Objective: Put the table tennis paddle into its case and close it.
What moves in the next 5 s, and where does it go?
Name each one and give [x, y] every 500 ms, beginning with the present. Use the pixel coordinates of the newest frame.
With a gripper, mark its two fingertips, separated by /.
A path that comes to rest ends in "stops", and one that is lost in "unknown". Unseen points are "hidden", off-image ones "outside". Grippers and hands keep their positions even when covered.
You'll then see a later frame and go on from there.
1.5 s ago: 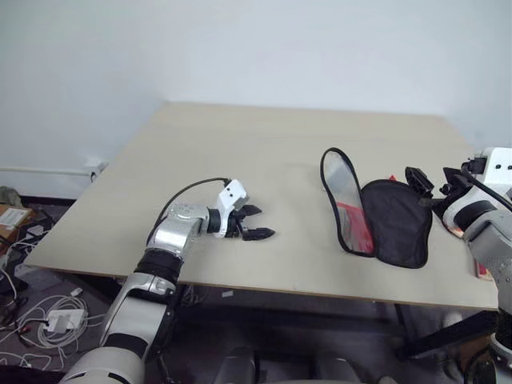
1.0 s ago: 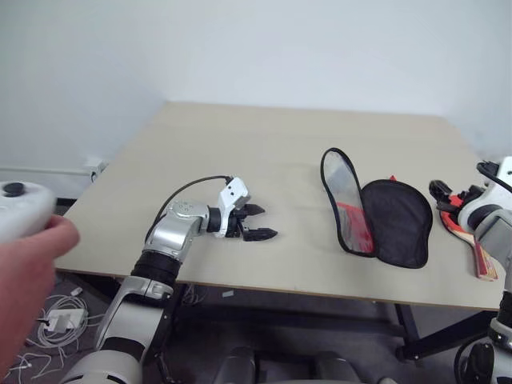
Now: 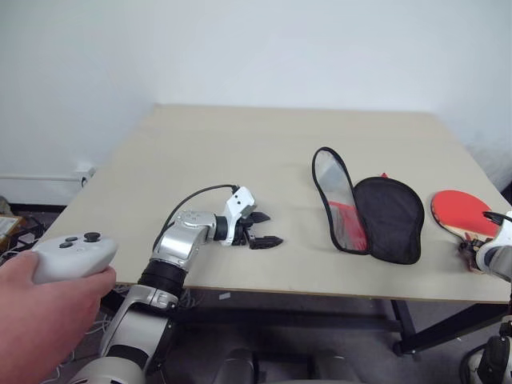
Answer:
red table tennis paddle: [466, 224] [436, 217] [406, 210] [394, 209] [392, 213] [394, 214] [394, 214] [394, 214] [394, 214] stops
red and black paddle case: [369, 210] [369, 210] [369, 210] [369, 210] [370, 211] [379, 212] [390, 213] [393, 217] [395, 218] stops
left gripper: [283, 241]/[270, 218] [284, 239]/[271, 216] [284, 237]/[272, 214] [285, 236]/[273, 213] [297, 234]/[285, 211] [340, 232]/[328, 206] [372, 240]/[361, 212] [337, 243]/[326, 217] [292, 225]/[281, 203] [299, 221]/[287, 198] [300, 220]/[288, 198]
right gripper: [462, 244]/[485, 236] [431, 236]/[450, 230] [400, 228]/[416, 224] [389, 226]/[403, 223] [396, 198]/[422, 198] [415, 150]/[456, 156] [420, 145]/[459, 155] [397, 176]/[433, 179] [351, 230]/[384, 218] [361, 234]/[390, 222] [358, 239]/[389, 226]

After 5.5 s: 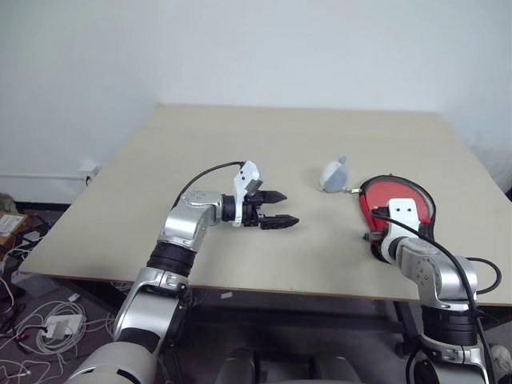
red table tennis paddle: [398, 214] [398, 214] [398, 214] [400, 216] [394, 216] [365, 217] [329, 234] [309, 253] stops
red and black paddle case: [398, 219] [399, 219] [400, 219] [401, 220] [395, 220] [367, 221] [331, 239] [312, 261] stops
blue and white plush zipper charm: [334, 176] [335, 176] [335, 177] [338, 178] [337, 178] [316, 179] [277, 195] [248, 217] stops
left gripper: [299, 220]/[287, 198] [300, 222]/[288, 199] [300, 223]/[288, 199] [300, 221]/[288, 197] [298, 218]/[285, 194] [293, 211]/[280, 188] [290, 207]/[277, 184] [292, 209]/[280, 187] [289, 212]/[278, 188] [286, 228]/[276, 202] [281, 239]/[269, 212]
right gripper: [365, 236]/[392, 224] [366, 234]/[392, 224] [367, 234]/[392, 223] [365, 238]/[391, 225] [361, 235]/[387, 222] [347, 235]/[369, 224] [322, 264]/[340, 249] [305, 281]/[325, 263] [311, 240]/[329, 230] [329, 178]/[347, 172] [309, 179]/[326, 174]

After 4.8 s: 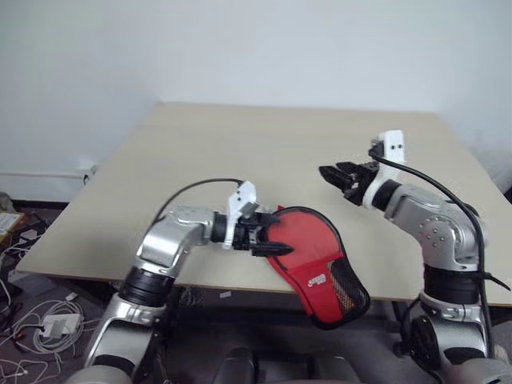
blue and white plush zipper charm: [249, 218] [249, 218] [249, 218] [249, 219] [250, 211] [264, 197] [288, 197] [313, 197] [326, 195] [320, 195] [314, 195]
left gripper: [294, 249]/[281, 220] [263, 225]/[251, 201] [261, 215]/[247, 196] [262, 218]/[247, 203] [260, 211]/[246, 200] [273, 196]/[259, 186] [298, 195]/[282, 182] [322, 195]/[305, 179] [327, 198]/[309, 178] [322, 223]/[306, 202] [316, 249]/[304, 225]
right gripper: [318, 168]/[336, 163] [294, 196]/[311, 191] [283, 224]/[303, 212] [281, 239]/[302, 224] [283, 243]/[302, 228] [285, 244]/[303, 229] [288, 243]/[306, 228] [291, 243]/[309, 228] [296, 235]/[314, 221] [303, 216]/[321, 205] [309, 197]/[328, 189]

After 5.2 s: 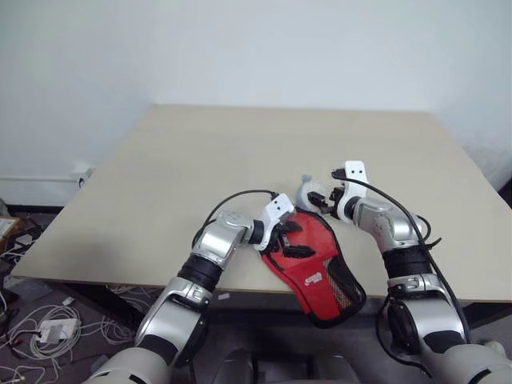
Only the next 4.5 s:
red table tennis paddle: [306, 255] [306, 255] [311, 257] [322, 260] [333, 266] stops
red and black paddle case: [310, 263] [310, 263] [315, 265] [326, 268] [337, 274] stops
blue and white plush zipper charm: [312, 195] [310, 193] [352, 194] [398, 245] [445, 328] [428, 348] [380, 345] [362, 347] [340, 359] [352, 366]
left gripper: [315, 253]/[302, 229] [318, 245]/[302, 222] [326, 244]/[310, 222] [336, 248]/[322, 224] [350, 258]/[336, 232] stops
right gripper: [308, 194]/[326, 186] [310, 198]/[322, 190] [349, 203]/[364, 192] [403, 264]/[408, 250] [424, 370]/[458, 334] [438, 360]/[454, 350] [389, 360]/[405, 349] [373, 366]/[390, 353] [346, 374]/[357, 349] [366, 334]/[394, 300]

